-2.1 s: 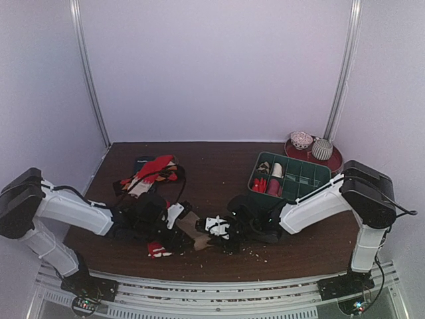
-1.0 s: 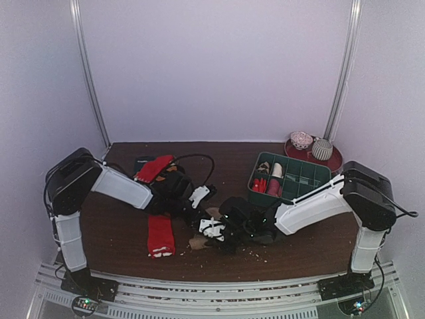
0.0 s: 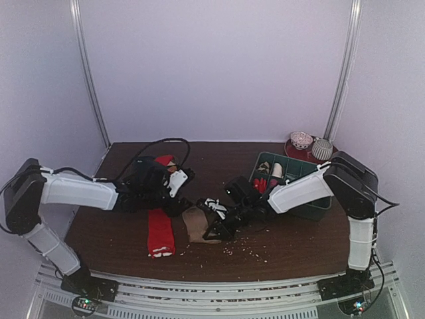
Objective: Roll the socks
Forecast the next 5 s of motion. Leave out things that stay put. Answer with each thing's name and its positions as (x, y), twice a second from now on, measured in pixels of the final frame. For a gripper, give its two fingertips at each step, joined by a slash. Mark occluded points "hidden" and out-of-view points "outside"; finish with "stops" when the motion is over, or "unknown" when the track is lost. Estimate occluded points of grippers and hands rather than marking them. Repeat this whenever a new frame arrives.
left gripper: (193, 204)/(183, 211) (194, 236)/(186, 245) (203, 238)/(195, 245) (205, 239)/(200, 243) (204, 239)/(202, 242) (203, 241)/(202, 244) (204, 243)/(202, 245) (203, 242)/(201, 245) (199, 240)/(196, 243) (195, 231)/(192, 234) (209, 220)/(205, 224)
right gripper: (203, 237)/(205, 239) (203, 237)/(205, 239) (204, 237)/(206, 239) (205, 237)/(207, 240) (209, 239)/(213, 242) (215, 242)/(222, 246) (212, 246)/(216, 251) (205, 243)/(208, 246) (203, 242)/(206, 245) (206, 241)/(210, 244) (207, 241)/(210, 244)

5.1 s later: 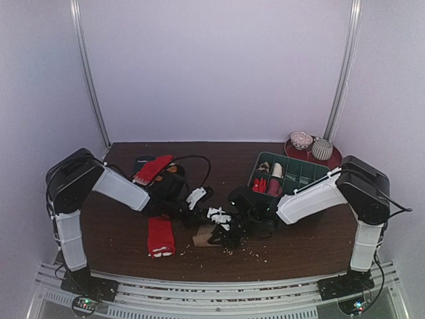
left gripper: (211, 218)/(207, 222) (208, 220)/(202, 225) (202, 229)/(197, 234) (205, 239)/(198, 244) (208, 238)/(203, 243) (209, 237)/(206, 240) (210, 236)/(207, 239) (209, 237)/(207, 240) stops
right gripper: (207, 241)/(211, 244) (207, 237)/(210, 239) (208, 236)/(210, 239) (209, 235)/(211, 239) (209, 235)/(211, 239) (209, 235)/(211, 239) (213, 234)/(216, 237) (227, 233)/(234, 237) (221, 249)/(229, 254) (221, 245)/(229, 251) (213, 242)/(220, 247)

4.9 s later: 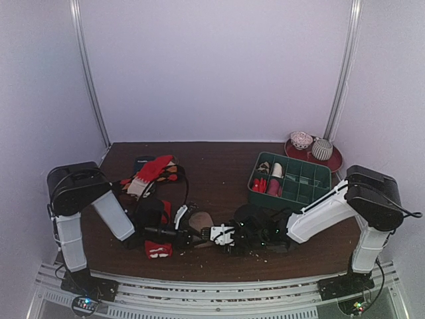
left gripper: (207, 239)/(205, 242) (204, 237)/(202, 240) (194, 233)/(184, 240) (179, 220)/(164, 236) (188, 224)/(174, 239) (207, 239)/(197, 246) (207, 244)/(201, 248) (209, 241)/(206, 245) (209, 238)/(207, 241) stops
right gripper: (214, 243)/(221, 249) (208, 238)/(213, 242) (207, 236)/(211, 239) (209, 237)/(212, 240) (209, 239)/(212, 242) (207, 241)/(211, 244) (207, 241)/(211, 244) (211, 240)/(214, 243) (218, 237)/(224, 241) (213, 239)/(218, 242) (210, 238)/(215, 241)

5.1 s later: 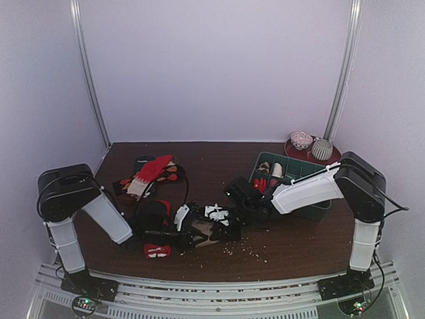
tan sock: (205, 233) (200, 234) (203, 240) (208, 242) (210, 242) (210, 241) (209, 241) (207, 240) (207, 237) stops
left gripper: (208, 237)/(206, 240) (197, 240)/(191, 246) (201, 250)/(183, 260) (205, 251)/(194, 257) (208, 246)/(205, 250) (207, 242)/(206, 245) (207, 242)/(206, 245) (205, 239)/(203, 243) (203, 241)/(194, 247) (205, 245)/(192, 252) (207, 243)/(201, 247)
right gripper: (210, 238)/(214, 241) (202, 240)/(205, 243) (205, 246)/(208, 248) (209, 247)/(212, 250) (218, 246)/(225, 250) (228, 243)/(242, 248) (219, 246)/(228, 249) (211, 244)/(216, 247) (209, 241)/(211, 243) stops

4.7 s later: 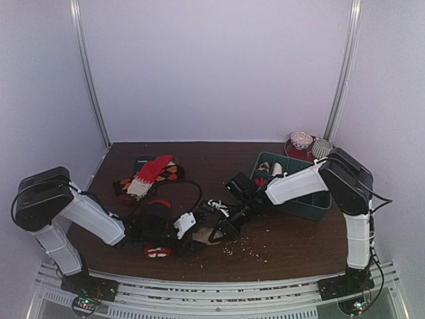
tan sock: (208, 236) (210, 236) (216, 235) (218, 235) (216, 234) (213, 233) (213, 233) (213, 233) stops
left gripper: (206, 245)/(197, 251) (208, 240)/(204, 244) (215, 238)/(212, 242) (218, 237)/(215, 241) (216, 237)/(213, 240) (212, 237)/(204, 243) (212, 235)/(198, 244) (212, 236)/(199, 246) (201, 231)/(197, 248) (206, 232)/(202, 243) (211, 233)/(208, 238)
right gripper: (209, 240)/(211, 243) (212, 239)/(214, 242) (229, 234)/(234, 239) (226, 237)/(231, 242) (218, 237)/(223, 240) (214, 234)/(217, 237) stops

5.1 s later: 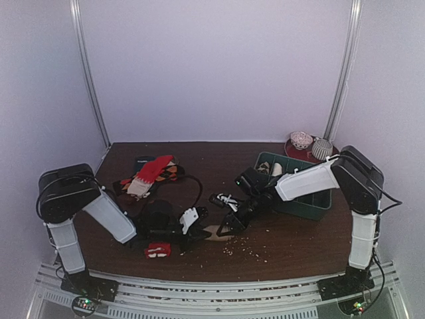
tan sock: (216, 233) (217, 232) (218, 232) (219, 231) (219, 231) (224, 221) (256, 192) (292, 161) hidden hidden hidden
left gripper: (212, 233)/(209, 237) (214, 233)/(211, 236) (214, 233)/(211, 236) (216, 232)/(213, 236) (216, 232)/(213, 236) (209, 229)/(200, 237) (203, 210)/(190, 223) (198, 190)/(183, 207) (200, 192)/(183, 210) (202, 194)/(183, 211) (205, 196)/(185, 213)
right gripper: (216, 233)/(219, 237) (223, 236)/(229, 239) (218, 231)/(221, 234) (217, 233)/(220, 237) (219, 234)/(221, 237) (222, 222)/(225, 225) (254, 196)/(257, 200) (289, 169)/(293, 173) (288, 175)/(294, 180) (288, 177)/(294, 181) (290, 178)/(297, 183)

